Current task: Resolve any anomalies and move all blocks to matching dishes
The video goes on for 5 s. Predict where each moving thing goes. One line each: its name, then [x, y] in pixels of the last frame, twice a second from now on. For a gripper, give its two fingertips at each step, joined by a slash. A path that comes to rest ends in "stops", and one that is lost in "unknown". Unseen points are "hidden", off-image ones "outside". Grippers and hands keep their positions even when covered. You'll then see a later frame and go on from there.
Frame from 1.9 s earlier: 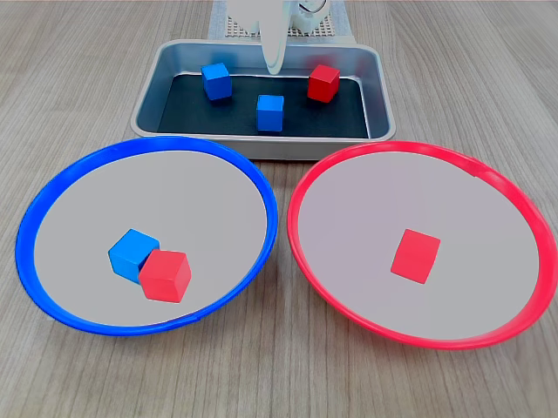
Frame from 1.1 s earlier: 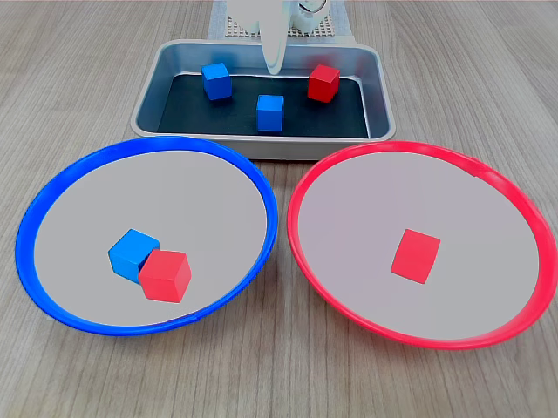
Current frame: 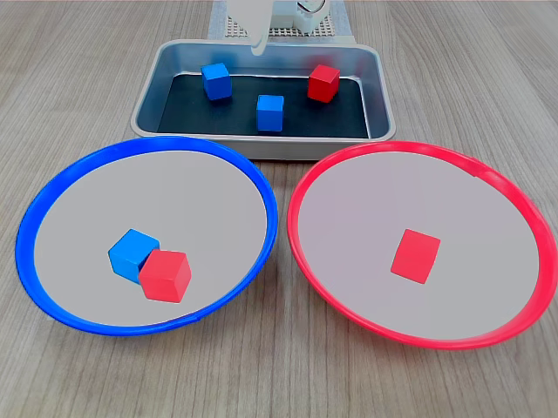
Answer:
red cube: [165, 276] [165, 276] [165, 276] [165, 276] [165, 276] [165, 276] [175, 234] [350, 165] [385, 225] [380, 262] [380, 262]
red cube: [416, 256] [416, 256] [416, 256] [416, 256] [416, 256] [416, 256] [416, 256] [416, 256] [423, 262] [427, 266] [427, 266]
white robot gripper: [258, 55]/[255, 46] [218, 151]/[213, 153] [174, 228]/[164, 255] [168, 242]/[156, 287] [172, 248]/[162, 296] [167, 259]/[153, 301] [175, 224]/[159, 259] [334, 158]/[352, 186] [345, 125]/[387, 149] [272, 90]/[326, 104] [242, 92]/[297, 98]

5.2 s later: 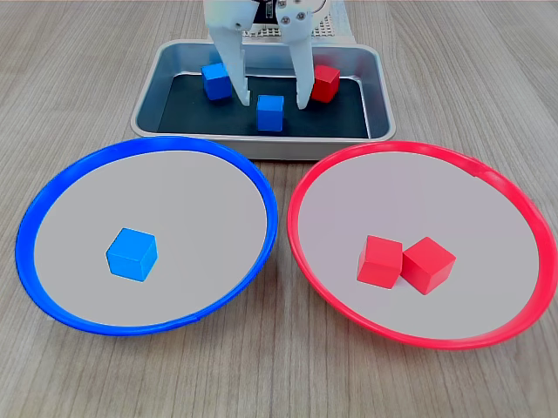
blue cube: [270, 113] [261, 97] [224, 135] [175, 234] [182, 249] [190, 264] stops
blue cube: [216, 81] [216, 81] [216, 81] [216, 81] [216, 81] [216, 81] [212, 83] [212, 83] [215, 81] [182, 88] [173, 228]
white robot gripper: [247, 105]/[302, 109] [244, 103]/[276, 111] [204, 124]/[233, 142] [157, 174]/[189, 191] [175, 117]/[218, 127] [193, 59]/[248, 64] [172, 72]/[227, 74] [183, 85]/[229, 87] [200, 93]/[231, 97] [180, 89]/[163, 111] [162, 174]/[154, 213]

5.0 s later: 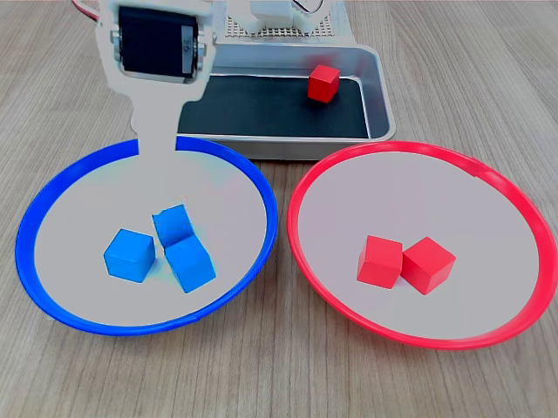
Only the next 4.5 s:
blue cube: [190, 264] [182, 266] [178, 267] stops
red cube: [323, 84] [323, 84] [323, 84] [319, 83] [320, 84] [371, 156] [411, 227] stops
white robot gripper: [162, 174]/[154, 213] [237, 97]/[263, 122] [285, 59]/[333, 75] [293, 76]/[333, 90] [304, 84]/[331, 99] [352, 128]/[396, 145] [355, 103]/[383, 110] [307, 62]/[310, 59] [279, 71]/[277, 62] [285, 74]/[284, 67]

